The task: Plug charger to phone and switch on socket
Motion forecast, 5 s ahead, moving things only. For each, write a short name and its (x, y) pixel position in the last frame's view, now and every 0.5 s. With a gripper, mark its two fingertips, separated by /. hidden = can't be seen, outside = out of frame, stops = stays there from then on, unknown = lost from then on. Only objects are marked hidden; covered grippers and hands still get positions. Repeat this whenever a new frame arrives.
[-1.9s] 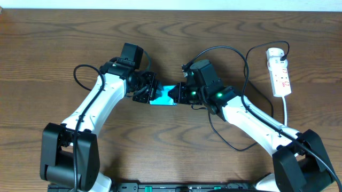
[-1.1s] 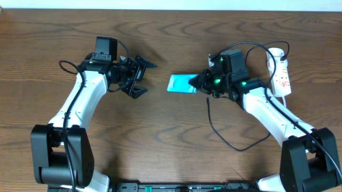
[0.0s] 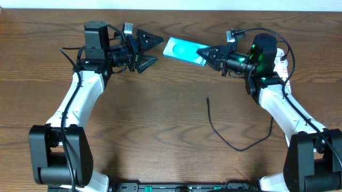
blue-screen smartphone: (186, 51) (179, 46) (175, 44) (172, 42) (172, 39) (172, 37) (171, 34) (170, 33) stops
robot's left gripper: (157, 56)/(162, 39) (164, 52)/(170, 35) (163, 45)/(170, 27) (164, 35)/(168, 21) (166, 32)/(167, 18) (171, 33)/(171, 19) (172, 31)/(172, 22) (172, 28)/(172, 27) stops
robot's right gripper: (198, 51)/(198, 51) (184, 48)/(184, 48) (182, 46)/(182, 46) (180, 44)/(180, 44) (181, 42)/(181, 42) (179, 40)/(179, 40) (179, 39)/(179, 39) (179, 37)/(179, 37) (179, 37)/(179, 37) (179, 37)/(179, 37) (179, 34)/(178, 42)

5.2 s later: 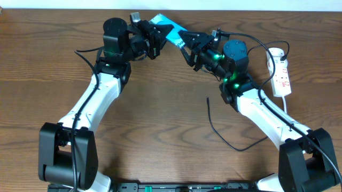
blue-screen smartphone: (170, 31) (170, 34) (165, 37) (148, 39) (148, 50) (153, 54) (155, 56) stops
robot's left gripper: (172, 28)/(172, 27) (173, 30)/(173, 29) (164, 34)/(164, 33) (148, 37)/(148, 36) (148, 47)/(148, 46) (153, 53)/(153, 53) (158, 54)/(158, 53) stops
robot's right gripper: (179, 33)/(178, 43) (179, 27)/(178, 47) (187, 27)/(191, 42) (199, 48)/(207, 63) (214, 76)/(235, 88) (205, 94)/(231, 98) (203, 100)/(228, 103) (200, 102)/(223, 105) (200, 102)/(219, 105) stops

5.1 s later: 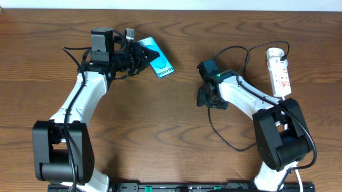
blue-screen smartphone: (156, 57) (156, 57) (156, 57) (156, 57) (156, 57) (152, 56) (147, 53) (149, 46) (150, 39) (154, 36) (154, 33)
black charger cable: (250, 106) (250, 106) (250, 106) (249, 106) (248, 105) (244, 102) (239, 99) (235, 95) (230, 91) (227, 86) (226, 83)
robot's left gripper: (158, 55)/(158, 54) (158, 55)/(158, 54) (158, 55)/(158, 55) (158, 55)/(158, 55) (158, 55)/(158, 55) (157, 55)/(158, 55) (145, 52)/(146, 51) (147, 48)/(147, 47) (150, 35)/(150, 34) (159, 34)/(159, 34) (157, 29)/(158, 29)
robot's right gripper: (201, 103)/(216, 105) (203, 104)/(209, 104) (205, 104)/(207, 104) (206, 104)/(206, 104) (204, 105)/(204, 105) (192, 94)/(192, 94) (186, 98)/(186, 98) (181, 96)/(181, 96) (176, 88)/(176, 88) (171, 68)/(171, 68) (171, 66)/(171, 66)

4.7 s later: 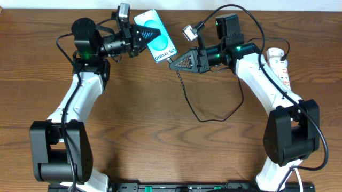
blue-screen smartphone: (156, 36) (153, 32) (147, 32) (146, 31) (138, 29) (132, 30) (132, 31) (132, 29) stops
black charger cable: (226, 83) (225, 83) (225, 81) (223, 80) (222, 82) (220, 79) (219, 79) stops
robot's left gripper: (159, 32)/(159, 32) (156, 29)/(156, 29) (150, 29)/(151, 29) (150, 28)/(150, 27) (142, 26)/(142, 26) (135, 28)/(135, 28) (135, 28)/(135, 28) (135, 26)/(135, 26) (135, 26)/(135, 26) (137, 27)/(137, 26) (137, 23)/(137, 23)
robot's right gripper: (171, 66)/(171, 66) (170, 65)/(170, 65) (168, 62)/(168, 62) (166, 57)/(166, 57) (164, 61)/(164, 61) (159, 56)/(159, 56) (156, 58)/(156, 58) (152, 58)/(152, 58) stops

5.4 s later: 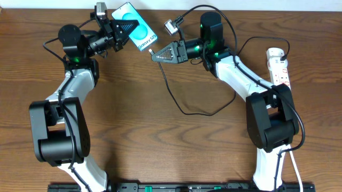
robot's left gripper: (137, 23)/(137, 23) (134, 23)/(134, 22) (134, 22)/(134, 22) (134, 23)/(134, 22) (134, 26)/(134, 25) (132, 27)/(132, 27) (132, 28)/(132, 28) (133, 28)/(133, 28) (135, 29)/(135, 29) stops
robot's right gripper: (153, 58)/(153, 58) (157, 55)/(157, 55) (158, 57)/(158, 57) (156, 58)/(156, 58) (148, 64)/(148, 64) (149, 63)/(149, 63) (152, 60)/(152, 60) stops

